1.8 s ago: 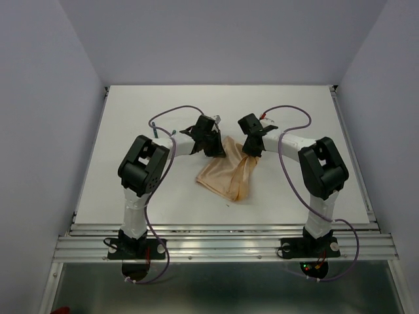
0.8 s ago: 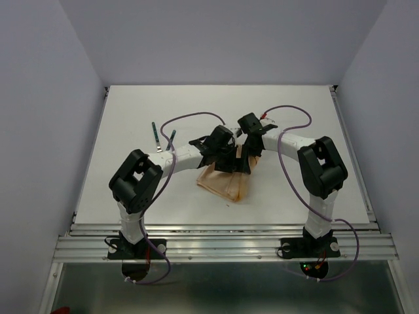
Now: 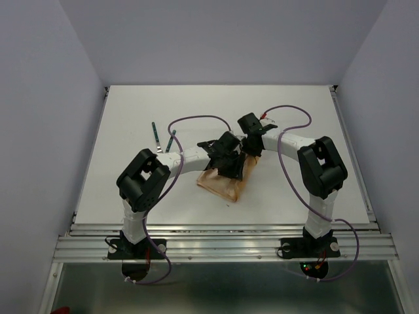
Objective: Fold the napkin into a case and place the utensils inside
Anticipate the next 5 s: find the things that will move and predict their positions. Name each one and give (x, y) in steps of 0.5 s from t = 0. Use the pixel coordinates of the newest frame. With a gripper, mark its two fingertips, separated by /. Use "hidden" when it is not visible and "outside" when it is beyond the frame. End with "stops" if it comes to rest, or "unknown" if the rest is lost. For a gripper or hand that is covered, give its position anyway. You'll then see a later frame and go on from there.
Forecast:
robot's left gripper: (234, 177)/(242, 179) (237, 179)/(237, 179) (236, 181)/(236, 181) (237, 181)/(237, 181) (236, 182)/(236, 182) (231, 182)/(235, 183) (227, 171)/(233, 172) (232, 191)/(232, 191) (229, 195)/(229, 195) (228, 170)/(228, 170) (223, 176)/(223, 176)
robot's right gripper: (250, 153)/(250, 153) (244, 152)/(252, 155) (251, 151)/(255, 152) (261, 158)/(261, 158) (254, 153)/(254, 153) (251, 155)/(251, 155) stops

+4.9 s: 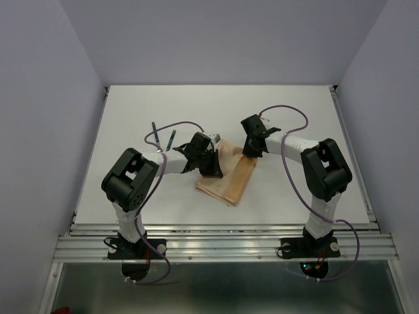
tan cloth napkin: (227, 173) (231, 177) (232, 179) (233, 181) stops
robot's left gripper: (222, 176)/(222, 176) (227, 181)/(227, 181) (229, 182)/(229, 182) (231, 165)/(231, 165) (232, 166)/(232, 166) (233, 166)/(233, 166) (233, 166)/(233, 166) (233, 166)/(233, 166) (233, 167)/(233, 167) (230, 170)/(230, 170) (240, 179)/(240, 179)
robot's right gripper: (248, 155)/(248, 155) (246, 156)/(246, 156) (241, 157)/(241, 157) (241, 158)/(241, 158) (240, 156)/(242, 157) (237, 157)/(242, 159) (243, 160)/(243, 160) (242, 160)/(242, 160) (239, 159)/(239, 159) stops

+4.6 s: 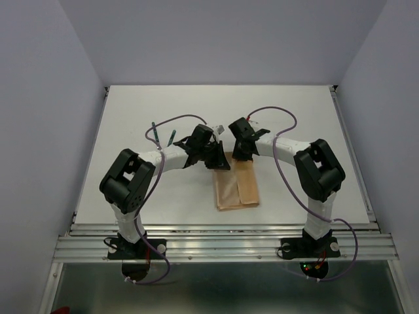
robot's left gripper: (230, 168)/(230, 168) (240, 181)/(240, 181) (243, 180)/(243, 180) (239, 182)/(239, 182) (238, 186)/(238, 186) (237, 187)/(237, 187) stops
robot's right gripper: (238, 158)/(238, 158) (236, 157)/(236, 157) (236, 159)/(236, 159) (235, 160)/(235, 160) (238, 163)/(238, 163) (241, 163)/(248, 169) (251, 150)/(256, 153) (265, 161)/(265, 161) (259, 161)/(259, 161) (254, 160)/(254, 160) (250, 160)/(250, 160)

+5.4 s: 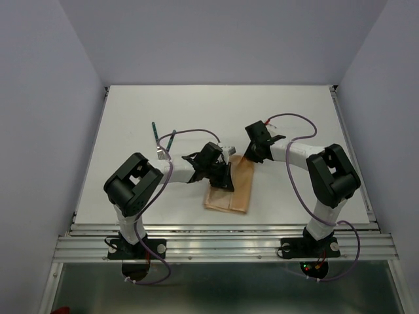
robot's left gripper: (233, 189)/(233, 189) (236, 159)/(243, 159) (241, 161)/(242, 161) (239, 159)/(239, 159) (239, 158)/(239, 158) (240, 157)/(240, 157) (229, 157)/(237, 157) (207, 153)/(222, 153) (215, 159)/(221, 159) (225, 159)/(225, 159) (239, 156)/(239, 156)

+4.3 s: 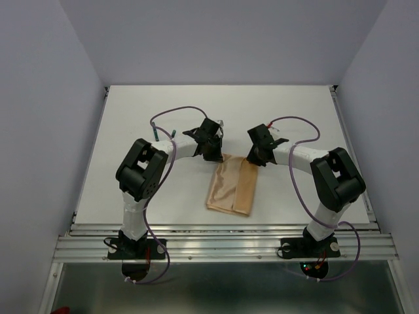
tan cloth napkin: (233, 184) (236, 185) (238, 186) (241, 187) (242, 185) stops
robot's left gripper: (222, 161)/(222, 161) (232, 156)/(232, 156) (246, 160)/(246, 160) (248, 163)/(248, 163) (248, 163)/(248, 163) (250, 163)/(250, 163) (255, 161)/(255, 161) (259, 168)/(259, 168) stops
robot's right gripper: (252, 161)/(252, 161) (252, 158)/(252, 158) (251, 158)/(251, 158) (251, 158)/(251, 158) (250, 158)/(250, 158) (251, 158)/(252, 158) (260, 155)/(265, 156) (271, 174)/(274, 175) (268, 171)/(271, 172) (264, 170)/(267, 170) (262, 171)/(264, 171)

